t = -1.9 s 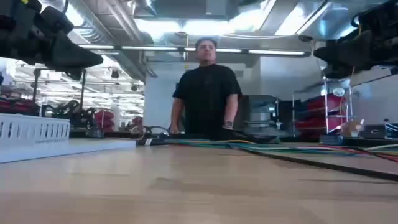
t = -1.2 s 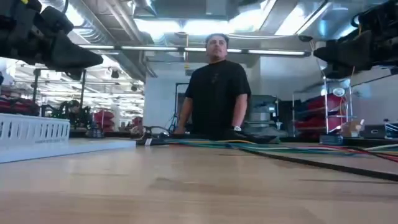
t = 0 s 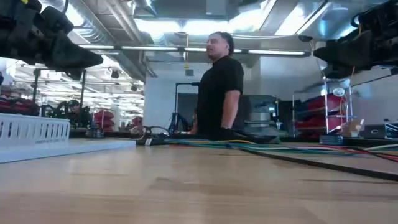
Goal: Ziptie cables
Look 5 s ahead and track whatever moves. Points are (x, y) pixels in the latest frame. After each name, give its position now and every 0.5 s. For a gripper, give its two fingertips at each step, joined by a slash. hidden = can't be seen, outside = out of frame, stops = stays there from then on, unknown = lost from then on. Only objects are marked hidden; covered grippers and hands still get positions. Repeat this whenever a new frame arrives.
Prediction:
left gripper: (103, 59)/(101, 62) (103, 59)/(101, 62) (103, 59)/(101, 62) (103, 59)/(101, 62) (103, 59)/(101, 62) (103, 59)/(101, 62) (104, 46)/(103, 49) (107, 33)/(106, 36) (112, 29)/(111, 33) stops
right gripper: (313, 52)/(315, 55) (313, 52)/(315, 55) (313, 52)/(315, 55) (313, 52)/(315, 55) (313, 52)/(315, 55) (313, 52)/(315, 55) (313, 47)/(314, 49) (309, 31)/(311, 34) (282, 21)/(284, 24) (228, 63)/(232, 65) (188, 116)/(191, 116)

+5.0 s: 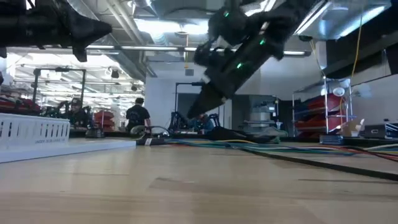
multicolored cable bundle: (286, 148) (286, 148) (286, 147) (286, 135) (303, 137) (310, 141) (312, 145) (314, 149) stops
black zip tie: (323, 165) (323, 165) (323, 165) (323, 165) (323, 165) (321, 163) (319, 160) (316, 157) (289, 156) (263, 154) (251, 153)
right gripper: (188, 116)/(191, 116) (181, 145)/(185, 142) (189, 133)/(192, 132) (225, 88)/(227, 87) (243, 106)/(246, 105) (242, 123)/(244, 122) (237, 136)/(239, 134) (232, 149)/(234, 147) (206, 149)/(206, 147) (181, 149)/(178, 146) (167, 144)/(163, 141)

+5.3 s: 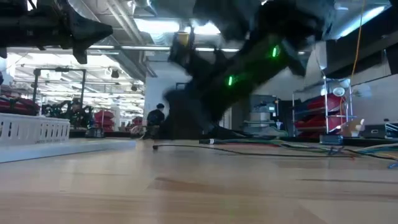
multicolored cable bundle: (314, 149) (314, 149) (314, 149) (314, 149) (314, 149) (315, 149) (317, 144) (312, 123) (297, 125) (287, 141) (290, 145)
black zip tie: (250, 154) (250, 154) (250, 154) (250, 154) (250, 154) (251, 154) (255, 154) (257, 154) (263, 155) (272, 155) (274, 155)
left gripper: (113, 28)/(111, 32) (113, 34)/(112, 37) (136, 52)/(134, 57) (159, 70)/(156, 78) (177, 86)/(173, 96) (175, 96)/(172, 104) (175, 93)/(172, 102) (175, 81)/(173, 92) (175, 76)/(173, 87) stops
right gripper: (163, 138)/(159, 136) (192, 110)/(190, 108) (215, 113)/(211, 111) (237, 115)/(232, 113) (255, 123)/(250, 120) (256, 144)/(252, 142) (262, 133)/(259, 131) (264, 86)/(261, 85) (255, 86)/(252, 83) (247, 117)/(244, 115) (250, 132)/(247, 129)

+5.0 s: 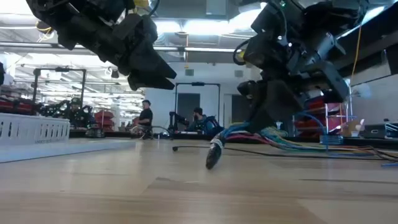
multicolored cable bundle: (290, 145) (299, 148) stops
black zip tie: (274, 155) (274, 155) (274, 155) (274, 155) (274, 155) (274, 155) (274, 155) (264, 161) (255, 161) (249, 161) (245, 161)
left gripper: (175, 76)/(173, 87) (171, 77)/(169, 90) (161, 71)/(157, 92) (163, 77)/(157, 98) (173, 113)/(180, 114) (182, 149)/(203, 129) (185, 147)/(204, 132) (188, 144)/(207, 130) (205, 142)/(224, 132) (211, 144)/(230, 136) (209, 146)/(227, 138)
right gripper: (250, 132)/(247, 129) (265, 107)/(250, 110) (284, 94)/(270, 97) (257, 99)/(252, 96) (259, 114)/(253, 108) (260, 128)/(254, 120) (248, 150)/(242, 142) (235, 153)/(234, 148) (233, 153)/(231, 149) (236, 147)/(235, 143) (246, 129)/(244, 127)

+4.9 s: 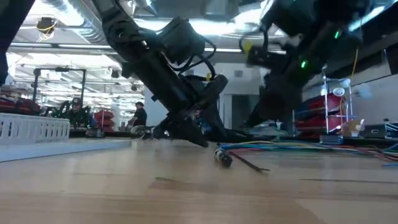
multicolored cable bundle: (300, 149) (300, 149) (300, 149) (300, 149) (300, 149) (297, 149) (291, 149) (288, 149) (294, 149) (302, 148) (300, 147)
black zip tie: (245, 161) (245, 161) (248, 162) (253, 162) (248, 158) (233, 153) (217, 146) (208, 138) (222, 128) (236, 117) (235, 104)
left gripper: (207, 146)/(226, 138) (214, 146)/(234, 140) (219, 146)/(236, 141) (223, 146)/(235, 142) (227, 144)/(234, 142) (229, 143)/(234, 141) (227, 143)/(232, 141) (225, 143)/(229, 141) (228, 139)/(232, 137) (235, 129)/(238, 127) (234, 122)/(237, 119)
right gripper: (248, 126)/(245, 124) (242, 138)/(239, 136) (238, 143)/(235, 140) (235, 144)/(233, 141) (264, 135)/(250, 129) (278, 146)/(246, 130) (234, 159)/(215, 137) (191, 162)/(193, 143) (206, 154)/(208, 148) (227, 125)/(226, 121) (233, 89)/(233, 85)

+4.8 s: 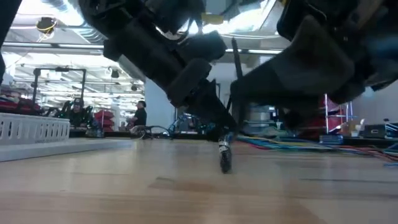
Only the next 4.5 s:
multicolored cable bundle: (300, 147) (300, 147) (302, 147) (301, 147) (302, 149) (301, 148) (296, 148) (296, 148) (290, 148) (276, 144)
black zip tie: (235, 103) (234, 106) (233, 109) (233, 105) (231, 115) (230, 114) (224, 110) (222, 111) (218, 109) (209, 96)
left gripper: (234, 129)/(237, 126) (235, 111)/(238, 108) (236, 111)/(238, 107) (234, 101)/(237, 98) (233, 105)/(235, 102) (233, 103)/(236, 100) (229, 100)/(232, 97) (229, 102)/(232, 99) (228, 101)/(231, 98) (226, 96)/(229, 92)
right gripper: (231, 91)/(231, 86) (236, 87)/(236, 83) (234, 93)/(233, 89) (233, 101)/(233, 97) (233, 105)/(233, 100) (230, 100)/(230, 96) (217, 88)/(217, 84) (217, 89)/(217, 84) (212, 81)/(212, 77) (206, 62)/(206, 58)

